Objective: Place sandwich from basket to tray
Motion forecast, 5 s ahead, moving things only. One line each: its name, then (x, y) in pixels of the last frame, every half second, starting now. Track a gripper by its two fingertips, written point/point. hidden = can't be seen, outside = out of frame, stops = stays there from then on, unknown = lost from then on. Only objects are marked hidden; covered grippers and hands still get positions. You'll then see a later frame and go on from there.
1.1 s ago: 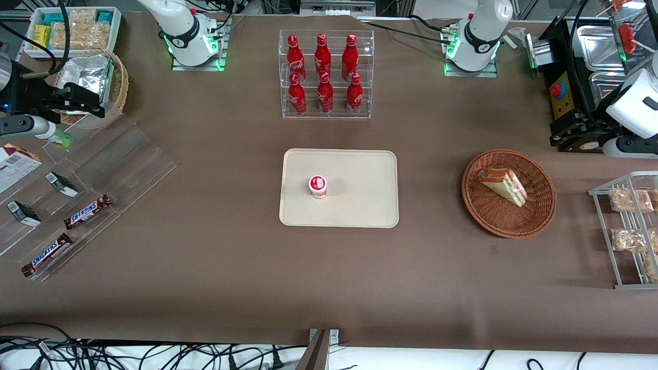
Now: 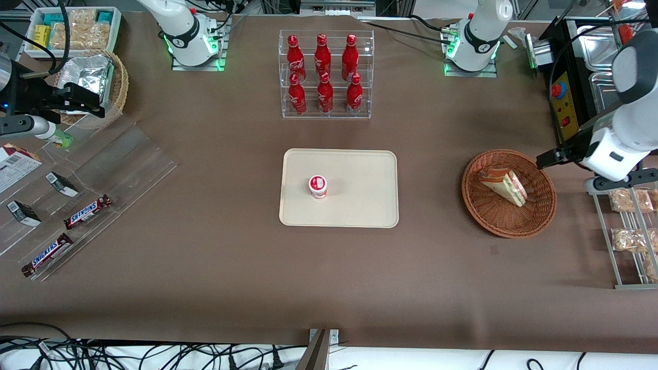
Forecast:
wrapped triangular sandwich: (505, 186) (505, 186) (505, 186) (505, 186) (505, 186) (508, 187) (517, 187) (520, 179) (494, 171) (437, 177) (383, 182)
gripper: (540, 165)/(576, 158) (517, 181)/(543, 166) (507, 186)/(528, 169) (497, 190)/(514, 173) (494, 191)/(510, 175) (499, 188)/(506, 182) (516, 183)/(521, 179) (520, 174)/(526, 171) (488, 160)/(495, 159) (416, 160)/(423, 161) (377, 171)/(384, 172)

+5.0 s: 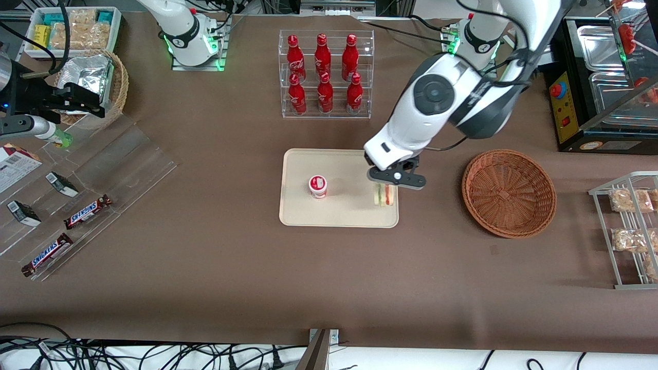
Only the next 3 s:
wrapped triangular sandwich: (383, 182) (375, 185) (366, 188) stops
gripper: (379, 170)/(386, 171) (362, 177)/(367, 178) (360, 179)/(367, 180) (355, 185)/(382, 186) (407, 188)/(442, 179) (440, 177)/(476, 162) (485, 176)/(522, 163)

